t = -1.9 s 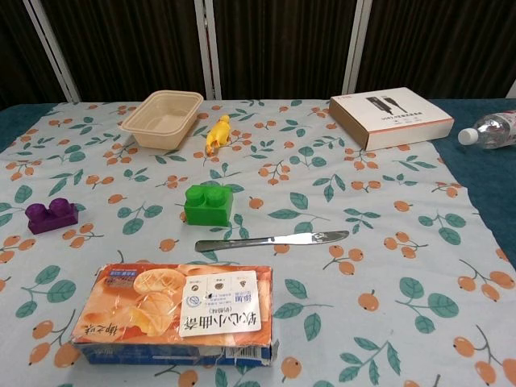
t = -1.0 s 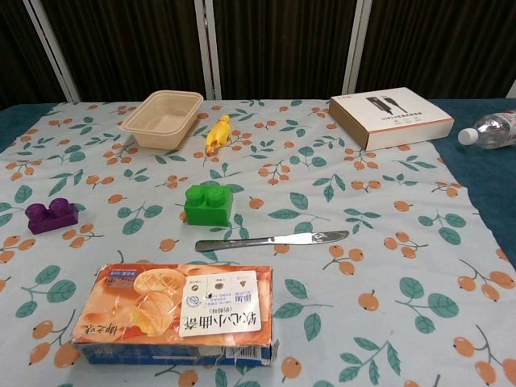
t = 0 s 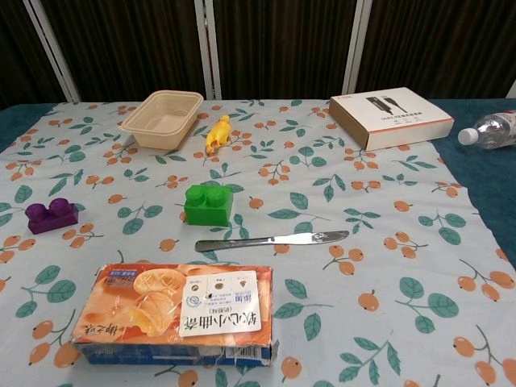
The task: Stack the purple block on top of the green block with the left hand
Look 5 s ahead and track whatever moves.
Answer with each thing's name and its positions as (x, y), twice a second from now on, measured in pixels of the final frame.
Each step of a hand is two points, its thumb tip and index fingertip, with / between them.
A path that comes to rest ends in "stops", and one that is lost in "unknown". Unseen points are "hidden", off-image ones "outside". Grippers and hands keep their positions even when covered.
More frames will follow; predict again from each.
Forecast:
left robot hand: outside outside (13, 209)/(18, 167) (40, 227)/(47, 184) (56, 232)/(60, 189) (56, 229)/(60, 187) (51, 226)/(55, 184) (47, 221)/(51, 179) (49, 222)/(53, 179) (47, 223)/(51, 182) (50, 234)/(56, 193)

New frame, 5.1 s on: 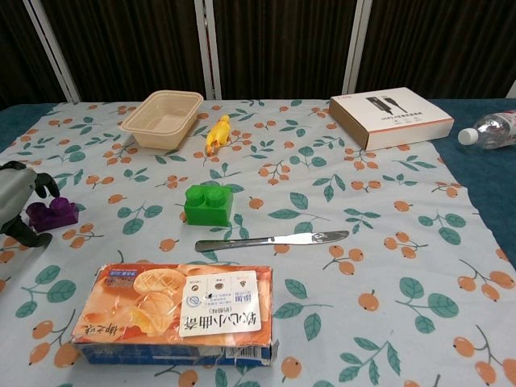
purple block: (53, 214) (53, 214) (53, 214) (50, 214) (48, 206) (57, 172) (98, 164) (140, 159) (154, 154) (160, 166) (192, 177)
left robot hand: (51, 236)/(57, 196) (54, 233)/(60, 198) (58, 231)/(63, 200) (55, 229)/(60, 202) (56, 219)/(60, 194) (62, 185)/(71, 159) (102, 176)/(113, 151) (142, 171)/(155, 146) (154, 168)/(166, 142) (160, 181)/(171, 152) (192, 192)/(203, 164)

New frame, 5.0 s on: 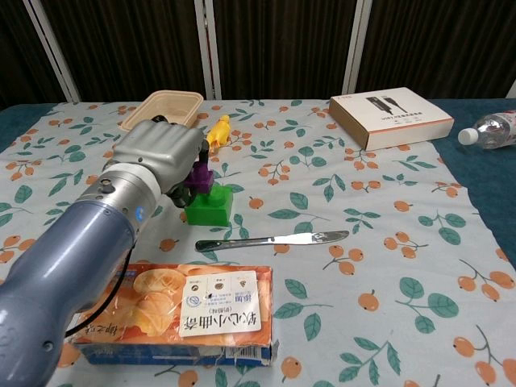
purple block: (192, 177) (196, 177) (202, 180) (203, 185) (200, 188) (198, 190) (193, 189) stops
green block: (209, 205) (209, 205) (209, 205) (208, 205) (205, 205) (203, 204) (198, 202) stops
left robot hand: (192, 192)/(203, 164) (195, 193)/(207, 164) (200, 196)/(213, 167) (201, 201)/(214, 172) (199, 205)/(212, 176) (197, 207)/(210, 178) (193, 208)/(205, 177) (191, 209)/(205, 174) (181, 198)/(203, 148) (152, 161)/(174, 106) outside

